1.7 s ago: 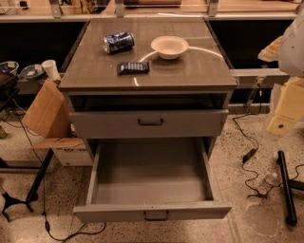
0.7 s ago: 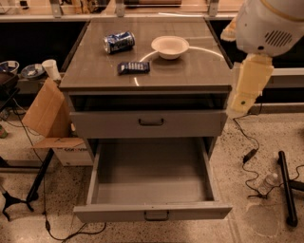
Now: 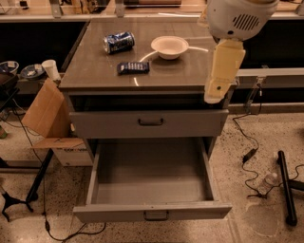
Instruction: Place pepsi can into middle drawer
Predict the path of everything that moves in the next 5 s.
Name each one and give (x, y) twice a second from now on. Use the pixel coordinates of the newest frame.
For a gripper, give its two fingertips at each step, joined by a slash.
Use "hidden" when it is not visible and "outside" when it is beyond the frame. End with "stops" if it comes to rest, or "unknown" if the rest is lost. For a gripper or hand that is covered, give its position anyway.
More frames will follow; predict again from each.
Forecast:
robot gripper with yellow fingers: (212, 101)/(199, 23) (198, 94)/(193, 21) (188, 85)/(188, 19) (181, 78)/(185, 17) (178, 73)/(183, 15) (172, 71)/(177, 14) (167, 69)/(170, 14) (160, 66)/(161, 12) (156, 62)/(156, 10) (152, 58)/(150, 8) (143, 55)/(140, 7)

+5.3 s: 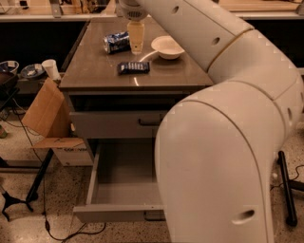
robot gripper with yellow fingers: (137, 53)/(133, 6) (126, 51)/(124, 6) (115, 52)/(119, 9) (115, 54)/(118, 11) (118, 57)/(116, 14) (124, 55)/(117, 13) (126, 53)/(113, 13) (129, 53)/(112, 15) (132, 53)/(112, 17) (132, 54)/(111, 18) (132, 55)/(110, 20)

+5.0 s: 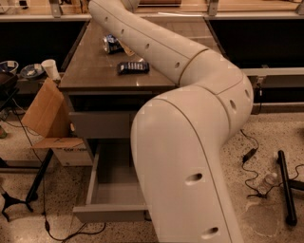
robot gripper with yellow fingers: (132, 55)/(110, 20) (132, 53)/(110, 19) (132, 49)/(109, 18) (130, 49)/(108, 19) (129, 49)/(106, 20) (127, 50)/(105, 21) (125, 50)/(103, 23) (124, 51)/(103, 24) (126, 52)/(105, 26) (127, 52)/(106, 27) (127, 53)/(107, 28)

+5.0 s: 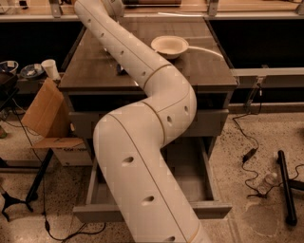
blue pepsi can: (119, 42) (119, 42) (119, 41) (117, 40) (116, 39) (112, 39) (109, 40) (99, 42) (97, 42) (99, 42) (101, 42)
robot gripper with yellow fingers: (127, 53)/(107, 28) (125, 52)/(107, 31) (123, 47)/(110, 34) (121, 44)/(111, 35) (119, 42)/(111, 35) (117, 39)/(109, 34) (116, 37)/(110, 34) (115, 36)/(109, 32) (114, 35)/(108, 31) (114, 34)/(107, 29) (117, 35)/(105, 29)

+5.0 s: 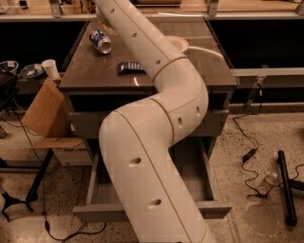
blue pepsi can: (101, 42) (102, 41) (99, 42) (101, 42) (99, 42) (97, 42) (95, 42) (95, 41) (97, 38) (100, 33) (107, 28)
robot gripper with yellow fingers: (117, 35)/(105, 29) (121, 35)/(90, 26) (124, 35)/(79, 23) (120, 36)/(72, 26) (117, 40)/(67, 31) (111, 41)/(75, 35) (106, 43)/(82, 38) (104, 42)/(84, 40) (106, 39)/(87, 38) (110, 33)/(91, 31) (118, 29)/(97, 25)

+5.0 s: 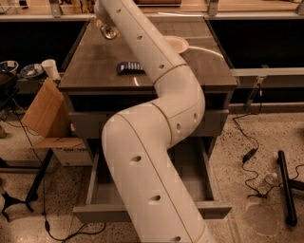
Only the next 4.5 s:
blue pepsi can: (107, 28) (120, 17) (133, 1) hidden hidden (133, 68) (143, 94) (160, 114) (161, 128) (155, 137)
robot gripper with yellow fingers: (118, 29)/(97, 25) (133, 23)/(109, 15) (146, 8)/(123, 0) outside outside (146, 83)/(125, 61) (157, 110)/(135, 86) (173, 130)/(149, 107) (173, 143)/(149, 122) (165, 153)/(143, 133)

